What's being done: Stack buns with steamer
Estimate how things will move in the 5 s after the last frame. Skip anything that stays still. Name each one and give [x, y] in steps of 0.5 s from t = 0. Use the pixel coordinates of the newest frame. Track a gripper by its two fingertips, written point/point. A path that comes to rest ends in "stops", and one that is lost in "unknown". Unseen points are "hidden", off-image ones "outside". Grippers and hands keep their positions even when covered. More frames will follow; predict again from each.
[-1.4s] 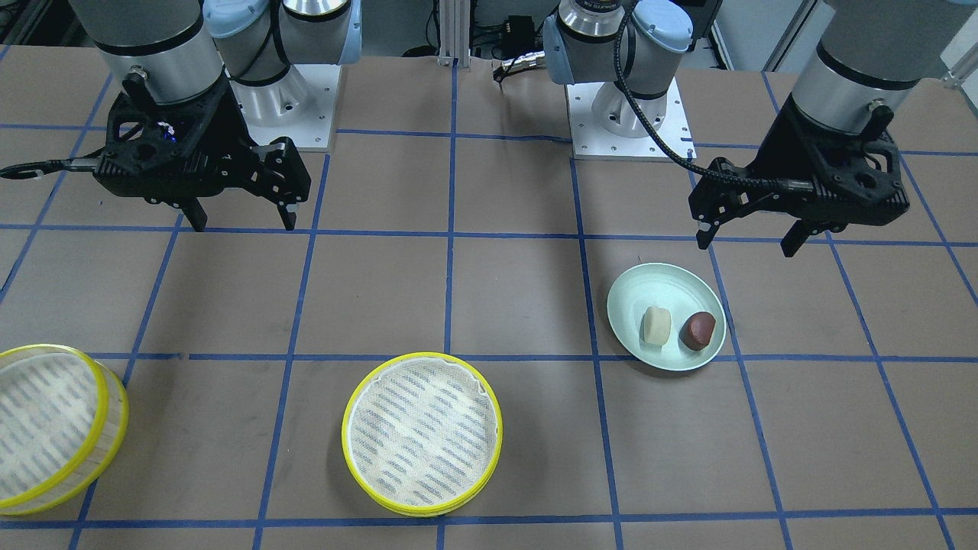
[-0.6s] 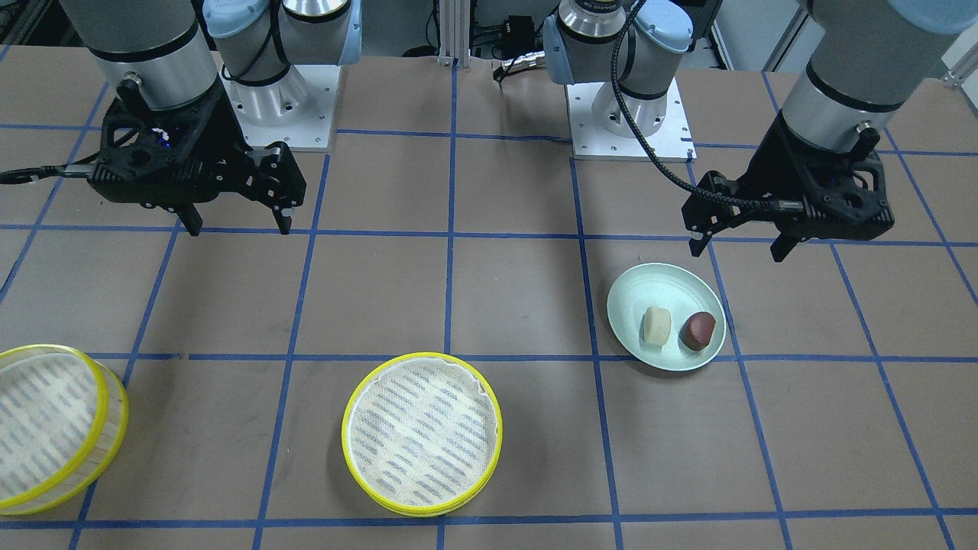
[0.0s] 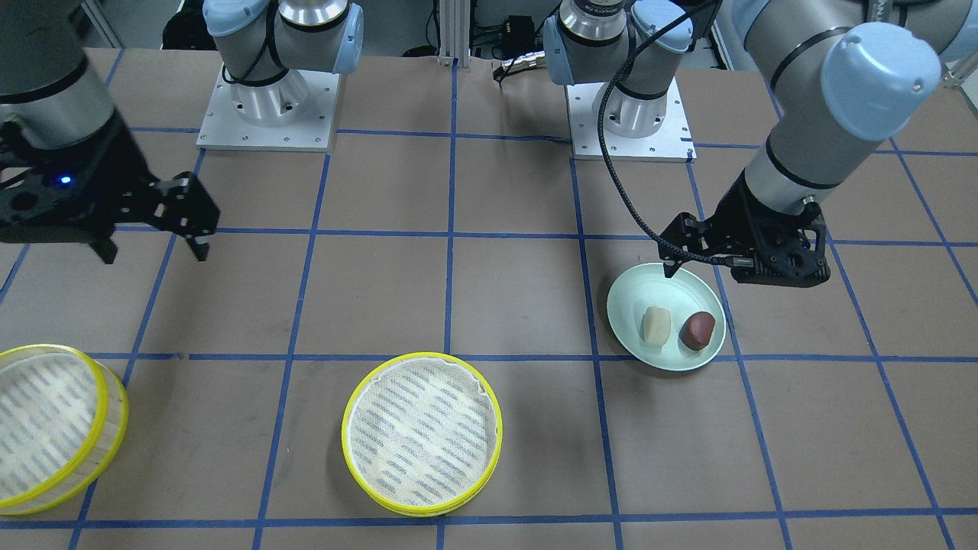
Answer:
white bun: [656, 327] hidden hidden hidden [662, 328] [609, 351] [542, 380] [489, 406] [477, 423] [468, 432] [465, 434]
yellow-rimmed steamer tray: [41, 429] [41, 429] [41, 429] [41, 429] [41, 429] [38, 422] [34, 412] [39, 404] [72, 403] [121, 398] [204, 396]
robot's left gripper: [726, 283]/[663, 279] [694, 313]/[641, 309] [672, 333]/[631, 330] [666, 334]/[630, 332] [657, 339]/[651, 338] [659, 368]/[654, 369] [571, 413]/[568, 414] [491, 417]/[488, 418] [481, 422]/[470, 427] [505, 419]/[462, 440] [610, 403]/[556, 418]
robot's right gripper: [162, 267]/[76, 269] [2, 335]/outside outside outside outside outside outside outside outside [23, 388]/[15, 388] [131, 376]/[124, 375]

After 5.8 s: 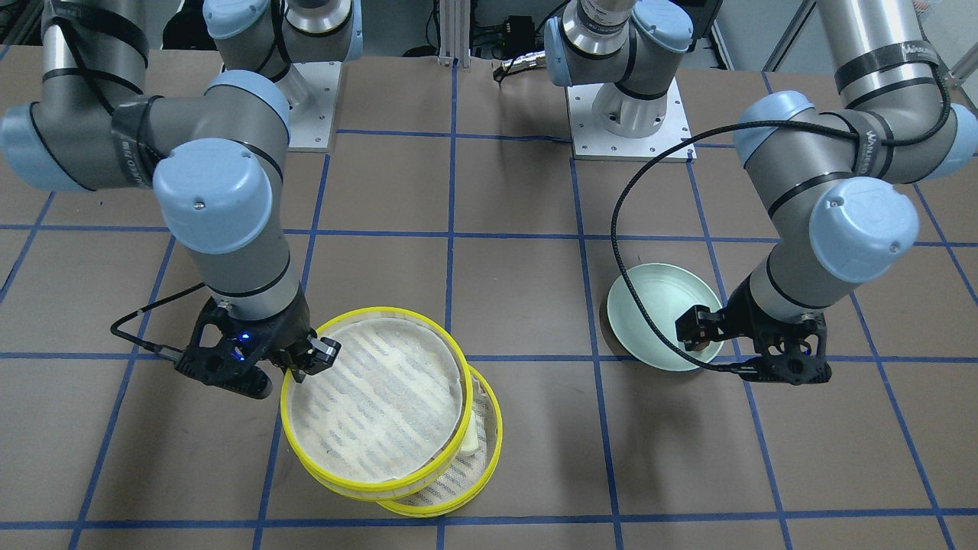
brown bun: [698, 330] [698, 330] [698, 330] [698, 331] [696, 332] [694, 333] [699, 334] [707, 336] [719, 331] [730, 325] [703, 330]
yellow-rimmed steamer tray: [377, 402] [394, 405] [411, 409] [420, 411] stops
robot's left gripper: [748, 344]/[686, 341] [720, 335]/[667, 324] [720, 348]/[670, 333] [725, 347]/[678, 333] [726, 340]/[677, 328] [710, 331]/[671, 323] [700, 328]/[690, 326] [711, 330]/[703, 329] [740, 323]/[734, 324] [732, 318]/[725, 318] [688, 323]/[681, 324]
robot's right gripper: [310, 375]/[304, 373] [355, 377]/[349, 376] [351, 382]/[346, 380] [351, 383]/[346, 381] [352, 384]/[346, 382] [352, 385]/[347, 383] [352, 387]/[347, 385] [349, 392]/[344, 390] [349, 391]/[344, 390] [353, 391]/[343, 388] [361, 393]/[340, 386]

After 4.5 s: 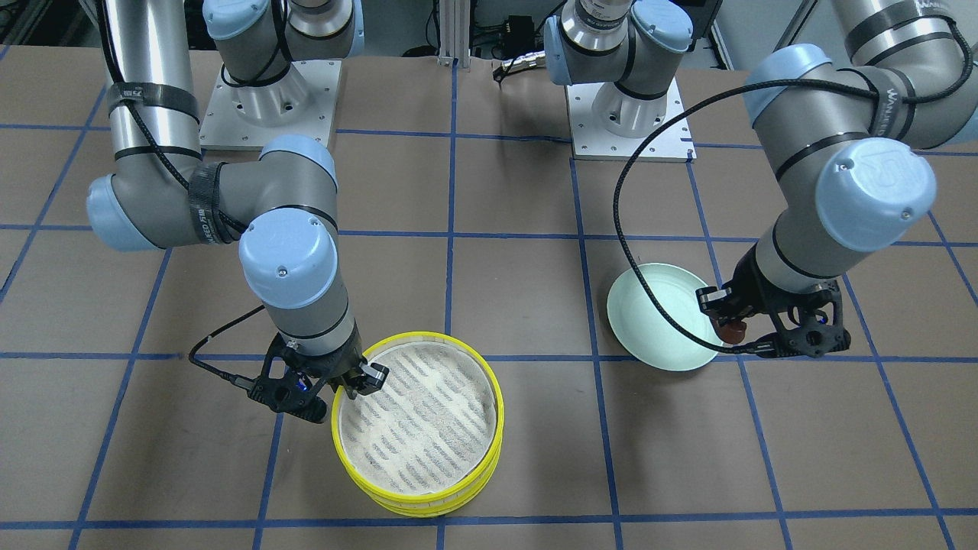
brown bun: [730, 325] [703, 330] [675, 335] [626, 348] [570, 365] [513, 382] [460, 399] [443, 416] [428, 431] stops
robot's left gripper: [732, 318]/[725, 318] [688, 323]/[681, 324] [661, 329]/[655, 331] [624, 345]/[620, 349] [567, 367]/[564, 371] [494, 389]/[491, 393] [464, 397]/[457, 403] [477, 382]/[439, 413] [502, 386]/[456, 413] [628, 377]/[566, 391] [732, 293]/[661, 302]
robot's right gripper: [353, 391]/[343, 388] [361, 393]/[340, 386] [368, 401]/[333, 389] [364, 394]/[312, 379] [320, 280]/[246, 269] [289, 208]/[207, 204] [274, 215]/[193, 216] [277, 211]/[196, 212] [277, 211]/[196, 212] [273, 199]/[191, 200] [293, 201]/[211, 202]

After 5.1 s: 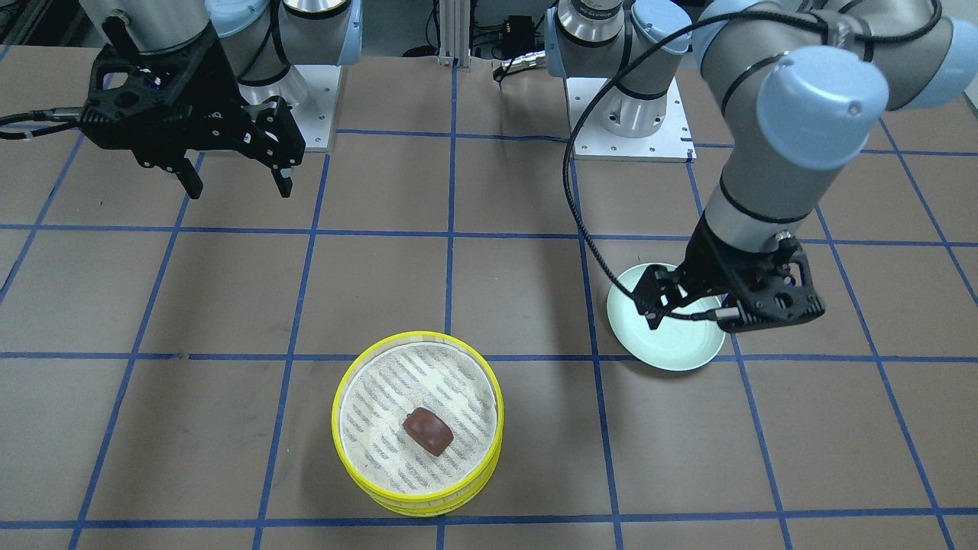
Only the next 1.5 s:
robot's left gripper: [734, 282]/[662, 289] [721, 210]/[648, 211] [716, 193]/[645, 193] [714, 193]/[643, 194]

